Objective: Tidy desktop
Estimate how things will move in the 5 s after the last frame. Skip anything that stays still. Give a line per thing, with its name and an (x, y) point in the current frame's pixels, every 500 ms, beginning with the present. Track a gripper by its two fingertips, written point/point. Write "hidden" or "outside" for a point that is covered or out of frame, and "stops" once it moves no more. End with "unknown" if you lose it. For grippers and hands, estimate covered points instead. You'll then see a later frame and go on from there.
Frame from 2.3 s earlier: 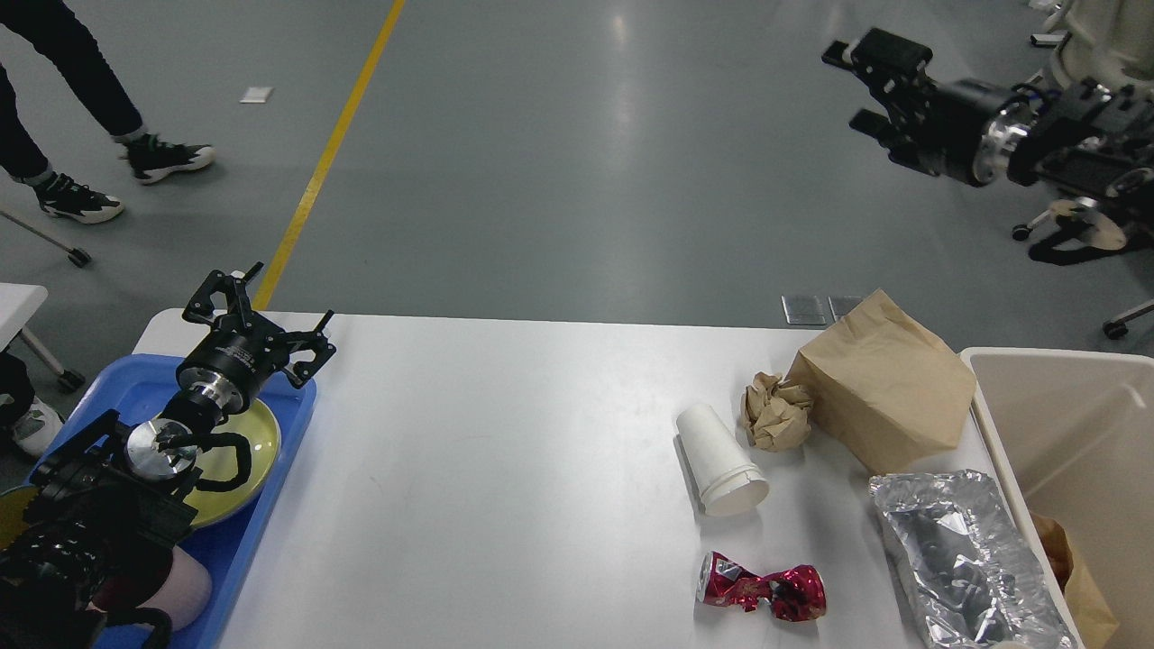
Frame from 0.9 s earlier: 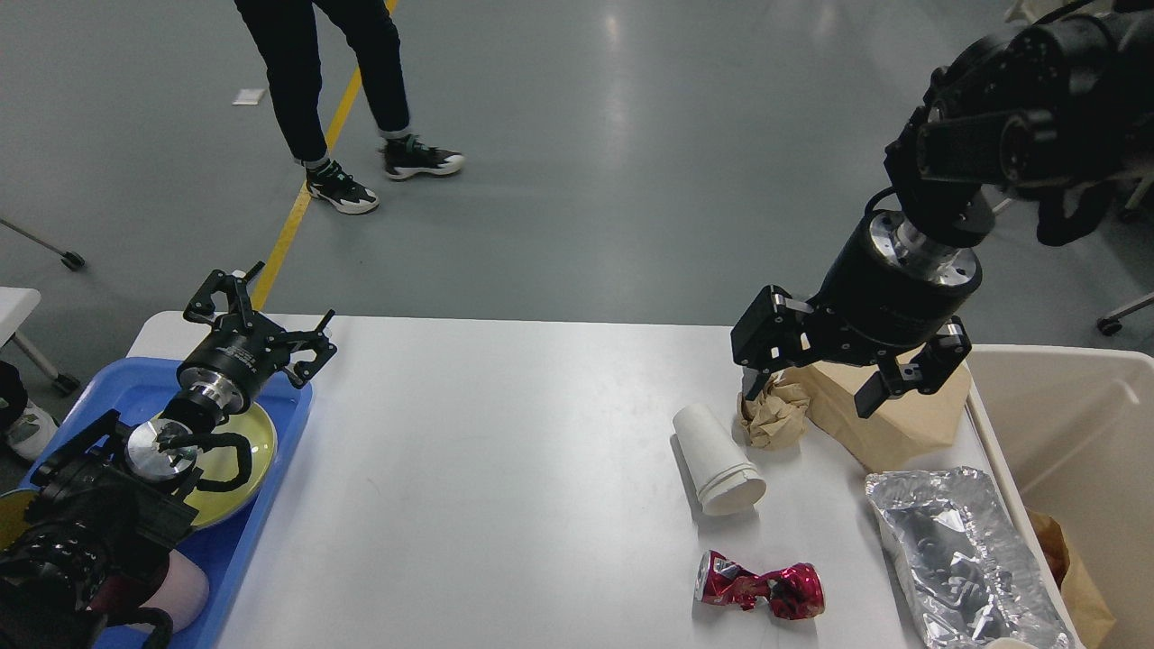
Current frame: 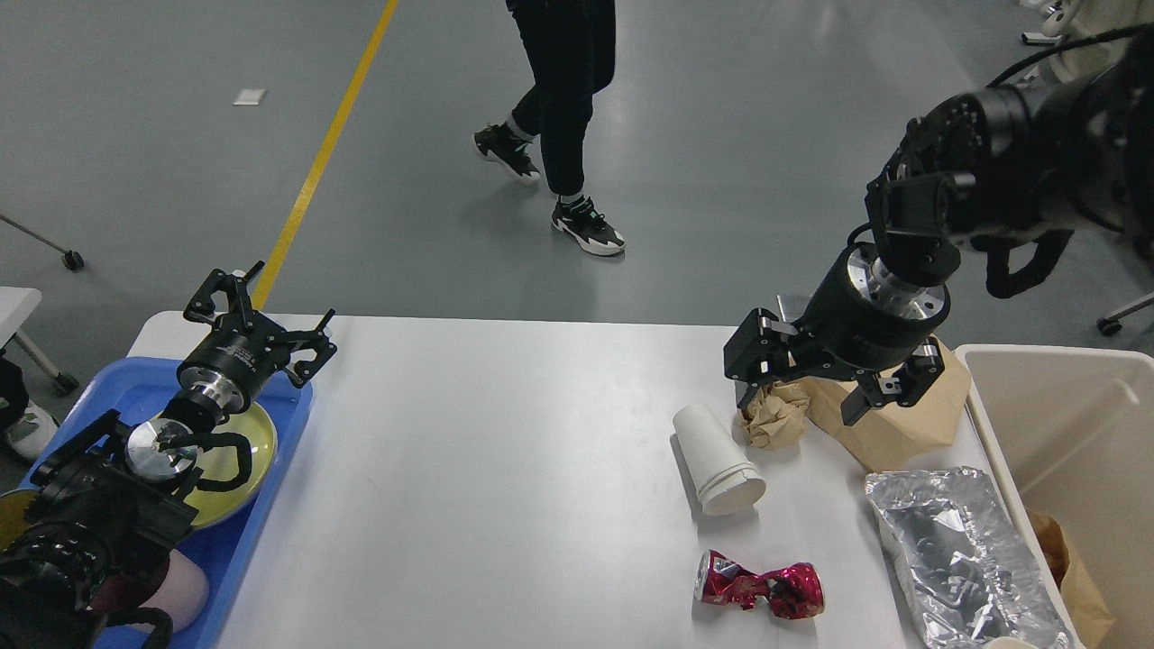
brown paper bag: (880, 380) (880, 380) (880, 380) (877, 380) (868, 377) (854, 370) (838, 278) (827, 258) (927, 340) (1091, 404) (1100, 466)
robot's right gripper: (744, 408)/(840, 420) (768, 418)/(855, 437) (859, 360)/(926, 402) (930, 399)/(980, 454) (906, 418)/(906, 418) (901, 404)/(901, 404) (926, 221)/(926, 221) (802, 238)/(802, 238) (996, 240)/(996, 240) outside (1126, 403)/outside

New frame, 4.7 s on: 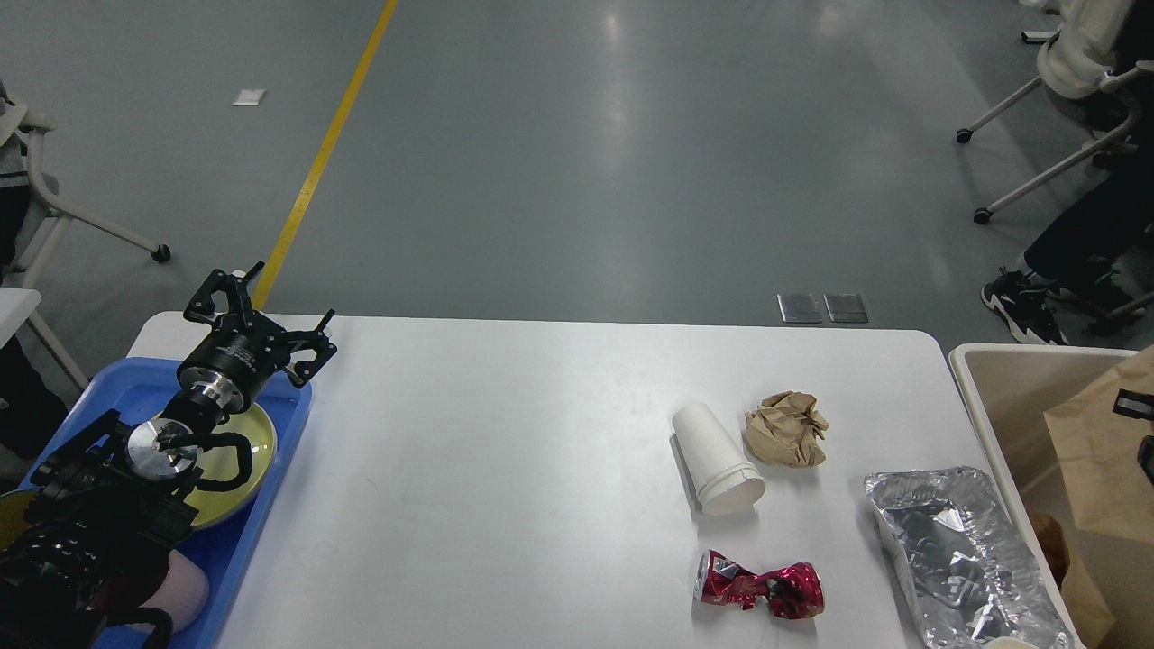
brown paper bag: (1123, 451) (1081, 479) (1082, 491) (1083, 504) stops
silver foil bag: (965, 564) (965, 564) (965, 564) (965, 564) (965, 564) (965, 564) (966, 564) (971, 549) (975, 456) (900, 360) (905, 391)
robot's right gripper: outside (1132, 402)/outside (1056, 243)/(1141, 273) (803, 243)/(883, 260) (761, 435)/(848, 440) (849, 491)/(929, 500) (866, 545)/(909, 549) (897, 539)/(897, 539) (916, 422)/(916, 422) (774, 337)/(774, 337) (840, 331)/(840, 331)

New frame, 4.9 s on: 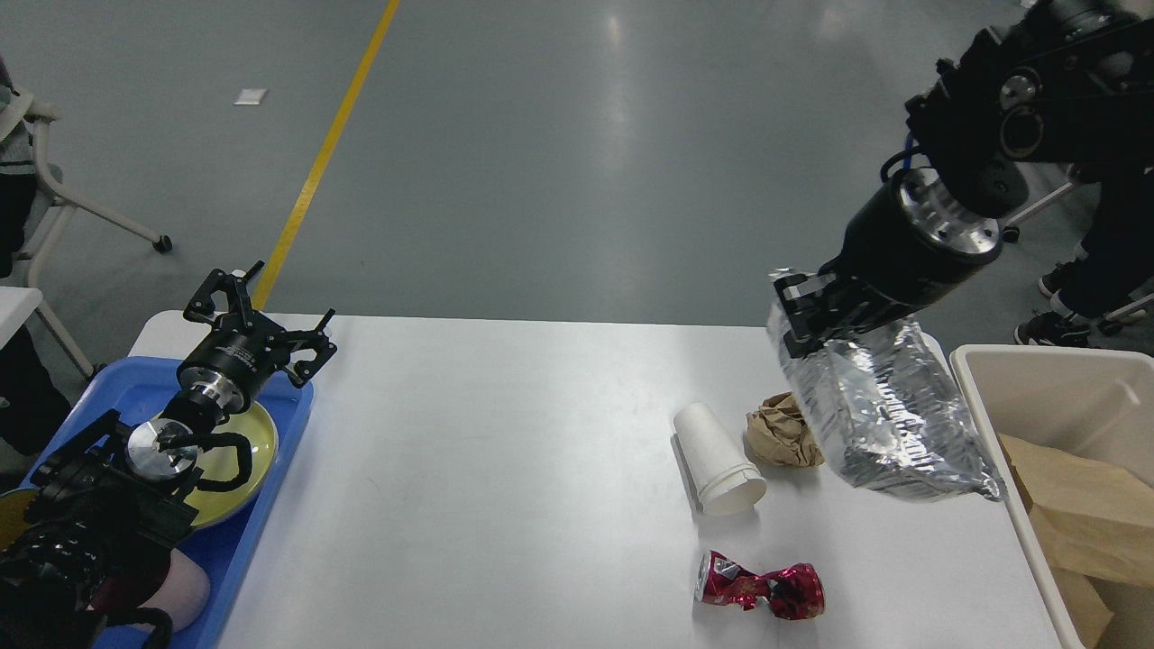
silver foil bag: (880, 393) (1099, 378) (1120, 536) (1127, 613) (1127, 626) hidden hidden hidden hidden hidden hidden
robot's right gripper: (810, 344)/(810, 344) (1054, 341)/(1054, 341) (1089, 407)/outside (1063, 352)/(1151, 382) (937, 524)/(1036, 568) (999, 619)/outside (960, 628)/outside outside (930, 645)/outside (941, 619)/outside (963, 634)/outside

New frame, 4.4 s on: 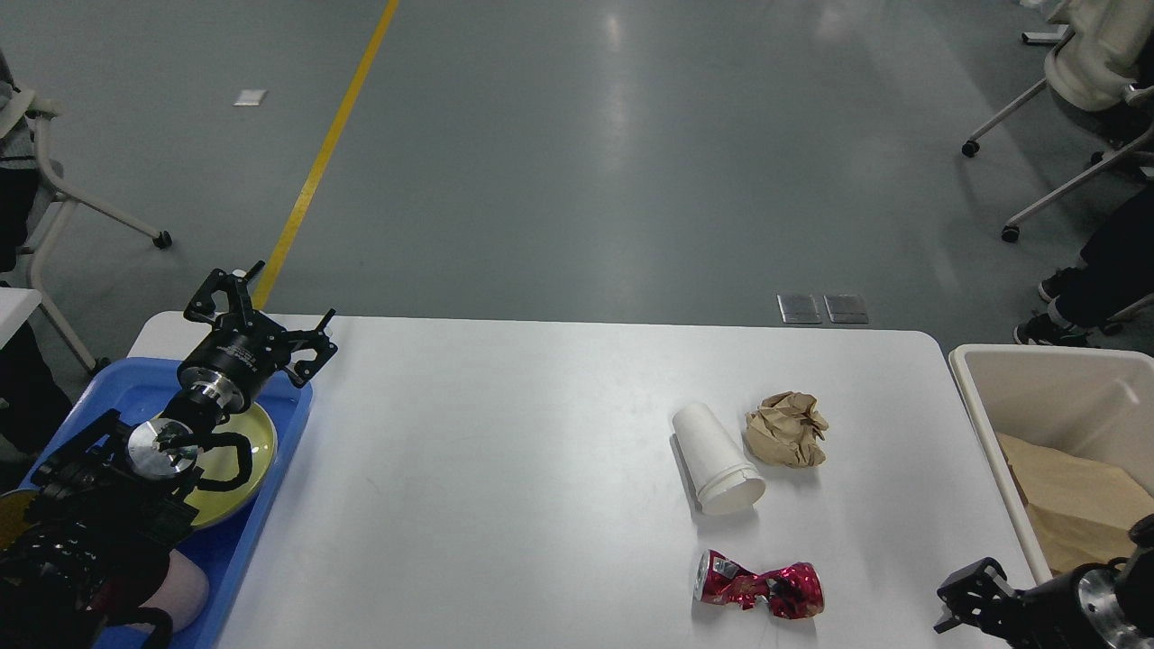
white paper cup: hidden hidden hidden hidden hidden hidden (896, 588) (837, 383) (898, 363) hidden hidden
robot's right gripper: (940, 628)/outside (959, 625)/outside (953, 645)/outside outside outside outside (891, 546)/(891, 546) (812, 325)/(812, 325) (889, 319)/(889, 319) outside (1139, 393)/outside

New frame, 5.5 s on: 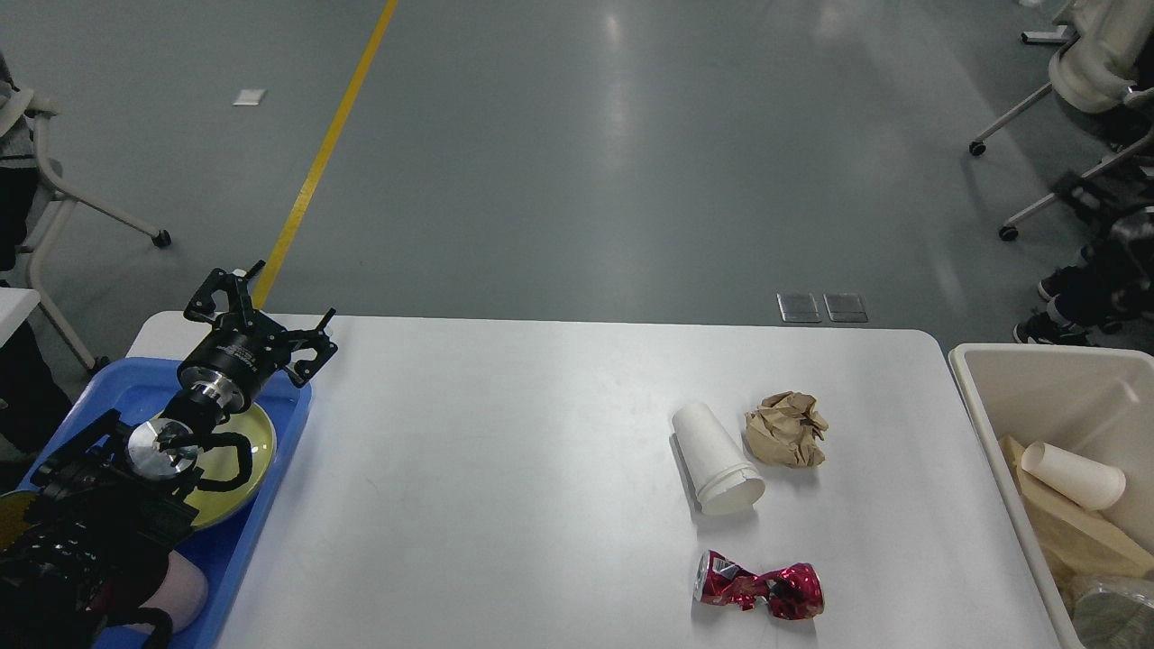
crumpled brown paper ball: (786, 429) (786, 429) (786, 429) (785, 430) (780, 432) (791, 406) (817, 339) (889, 321) (1026, 321) (1115, 377) (1036, 471)
robot's right gripper: (1080, 195)/(1149, 244) (922, 182)/(917, 254) (799, 320)/(858, 356) (783, 408)/(848, 433) (757, 427)/(796, 449) (780, 427)/(780, 427) (794, 329)/(794, 329) (758, 313)/(758, 313) (1032, 333)/(1032, 333) (1107, 393)/outside (1087, 369)/outside

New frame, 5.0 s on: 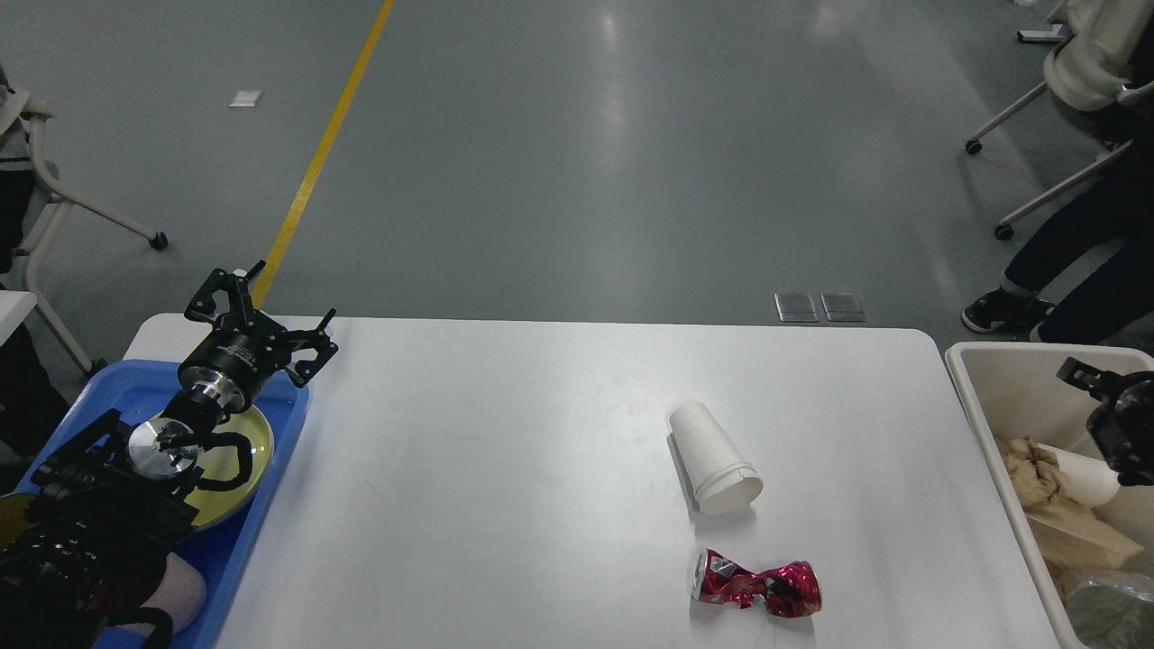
stacked white paper cups: (718, 460) (718, 460) (718, 460) (718, 460) (713, 458) (714, 458) (718, 458) (719, 458) (719, 458) (713, 452) (737, 364)
robot's right gripper: (1083, 365)/outside (858, 266)/(932, 298) (708, 395)/(785, 402) (658, 442)/(727, 445) (670, 454)/(714, 457) (694, 448)/(694, 448) (705, 427)/(705, 427) (714, 365)/(787, 371) (694, 429)/(762, 441) (711, 459)/(711, 459) (736, 393)/(736, 393)

